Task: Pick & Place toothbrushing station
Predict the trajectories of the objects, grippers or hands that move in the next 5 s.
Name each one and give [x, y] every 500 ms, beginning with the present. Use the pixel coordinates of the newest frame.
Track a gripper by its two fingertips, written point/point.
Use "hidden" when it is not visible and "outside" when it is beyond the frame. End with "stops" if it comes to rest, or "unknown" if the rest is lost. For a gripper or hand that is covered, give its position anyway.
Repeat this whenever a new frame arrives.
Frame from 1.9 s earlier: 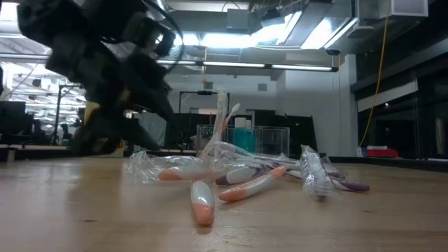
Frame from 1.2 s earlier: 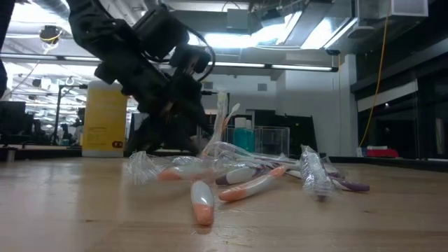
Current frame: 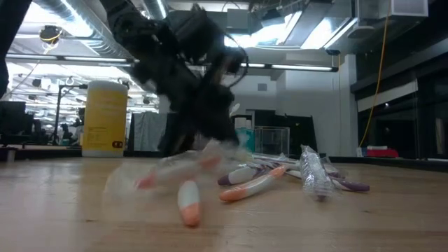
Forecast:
wrapped orange toothbrush: [186, 168] [196, 147] [206, 125] [216, 104] [211, 112] [207, 121] [204, 126] stops
orange toothbrush with yellow bristles: [188, 193] [188, 193] [188, 193] [188, 193] [188, 193] [187, 193] [187, 193] [187, 193] [187, 193] [191, 188] [197, 180]
robot's left gripper: [236, 141]/[236, 141] [232, 29]/[232, 29] [220, 45]/[220, 45] [224, 64]/[224, 64] [205, 99]/[207, 97] [188, 82]/[198, 68] [109, 120]/[127, 98] [136, 153]/[161, 122] [177, 162]/[193, 144] [200, 171]/[210, 163] [187, 129]/[196, 119]

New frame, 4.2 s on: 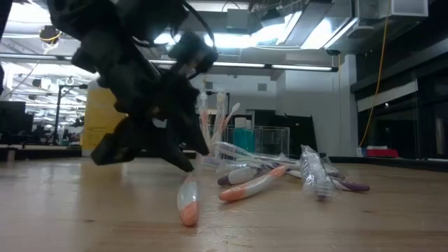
orange toothbrush with yellow bristles: [188, 193] [193, 185] [199, 177] [202, 174] [202, 173] [203, 173] [194, 173] [184, 163] [197, 114] [211, 92] [211, 113]
robot's left gripper: [190, 169]/[203, 156] [206, 156]/[214, 149] [164, 155]/[175, 147] [178, 158]/[188, 150] [192, 167]/[202, 160] [194, 167]/[203, 160] [198, 164]/[199, 163] [204, 150]/[204, 150] [211, 73]/[211, 73] [208, 49]/[208, 49] [212, 77]/[212, 77]

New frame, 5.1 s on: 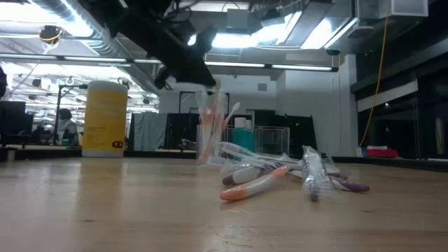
orange toothbrush with yellow bristles: [211, 118] [221, 124] stops
wrapped purple toothbrush: [314, 174] [314, 174] [314, 174] [314, 174] [314, 174] [314, 174] [302, 157] [290, 139] [288, 84] [284, 72] [277, 85]
robot's left gripper: [214, 85]/[215, 85] [209, 59]/[215, 53] [181, 105]/[189, 95] [196, 80]/[203, 70] outside outside outside outside outside outside outside
robot's right gripper: outside outside outside outside outside [332, 109]/[351, 118] [314, 141]/[330, 148] [298, 149]/[304, 152] [271, 38]/[272, 38] [282, 36]/[282, 36] [276, 55]/[276, 55]

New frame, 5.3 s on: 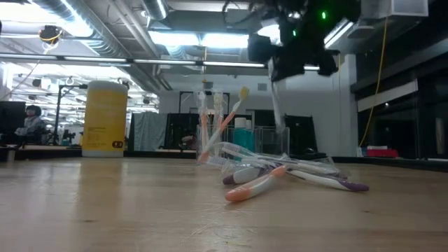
wrapped purple toothbrush: [277, 97] [265, 120] [272, 112] [267, 124] [265, 129] stops
wrapped purple toothbrush: [277, 161] [277, 161] [277, 161] [277, 161] [277, 161] [277, 161] [274, 152] [268, 131] [263, 108] [257, 85] [258, 106]
robot's right gripper: [273, 75]/[273, 75] [259, 97]/[259, 97] [268, 83]/[271, 87] [267, 75]/[270, 84] [342, 103]/[343, 114] [315, 138]/[317, 144] [316, 159]/[316, 160] [291, 102]/[292, 103] [253, 91]/[254, 91] [267, 95]/[268, 96] [271, 112]/[272, 112]

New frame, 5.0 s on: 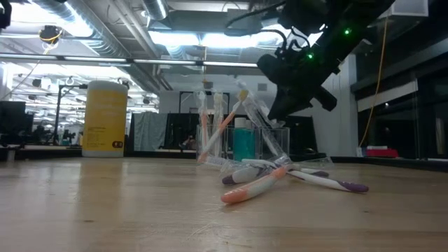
orange toothbrush with yellow bristles: [223, 125] [222, 126] [224, 123] [216, 120] [209, 117] [202, 115] stops
wrapped purple toothbrush: [258, 106] [257, 112] [259, 94] [282, 120] [305, 147] [321, 167] [306, 163] [299, 162] [304, 166] [307, 169] [307, 169]
orange and white toothbrush: [259, 185] [259, 185] [259, 185] [259, 185] [259, 185] [258, 184] [252, 180] [248, 178] stops
robot's right gripper: [271, 112]/[272, 112] [270, 117]/[271, 117] [275, 100]/[276, 100] [347, 99]/[348, 101] [319, 97]/[333, 117] [308, 93]/[309, 105] [266, 120]/[268, 138] [256, 146]/[257, 149] [230, 95]/[230, 96] [226, 100]/[233, 112] [226, 100]/[232, 113]

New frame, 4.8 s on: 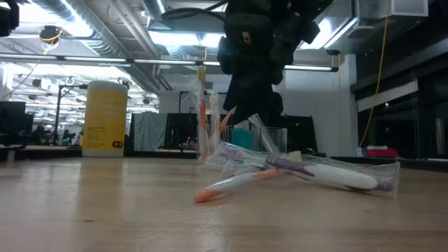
wrapped purple toothbrush: [307, 169] [307, 169] [307, 169] [307, 169] [306, 169] [290, 148] [249, 82] [251, 79] [253, 91] [254, 96] [255, 100]
robot's right gripper: [225, 100]/[232, 114] [211, 83]/[217, 95] [206, 102]/[215, 109] [209, 119]/[221, 125] [214, 137]/[225, 141] [204, 128]/[204, 128] [214, 33]/[214, 33] [246, 37]/[246, 37] [248, 57]/[248, 57] [246, 57]/[246, 57] [251, 61]/[251, 61]

